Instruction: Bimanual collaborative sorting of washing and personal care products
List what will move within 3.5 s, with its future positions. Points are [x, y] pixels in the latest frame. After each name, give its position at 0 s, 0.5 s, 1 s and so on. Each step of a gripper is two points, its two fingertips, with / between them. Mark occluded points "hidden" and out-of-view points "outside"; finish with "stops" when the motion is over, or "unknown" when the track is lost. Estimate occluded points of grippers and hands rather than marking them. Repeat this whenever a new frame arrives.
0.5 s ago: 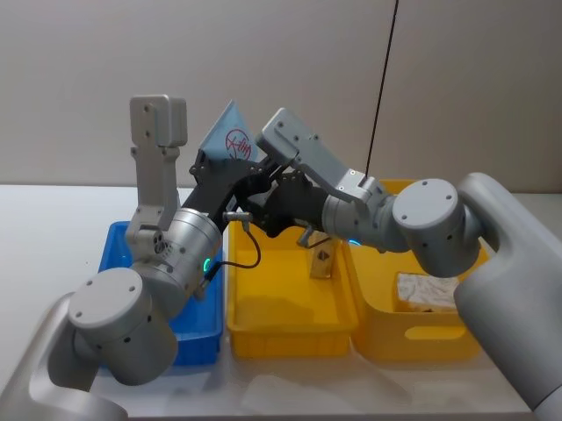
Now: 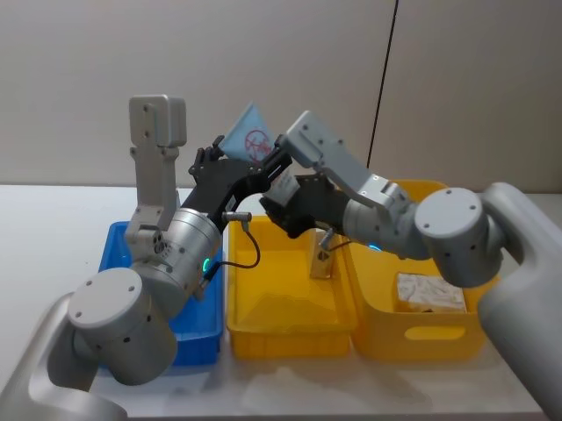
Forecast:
light blue cleanser tube: [264, 165] [326, 170] [378, 177] [388, 188] [385, 185] [378, 178] [386, 206] [393, 229]
white tissue pack with dark logos: [323, 243] [323, 243] [323, 243] [323, 243] [323, 243] [323, 243] [301, 248] [284, 252]
robot's right gripper: [266, 201]/[276, 187] [328, 198]/[340, 187] [380, 210]/[391, 201] [386, 218]/[396, 211] [382, 212]/[391, 204] [380, 201]/[389, 191] [373, 206]/[397, 180] [371, 208]/[401, 176]

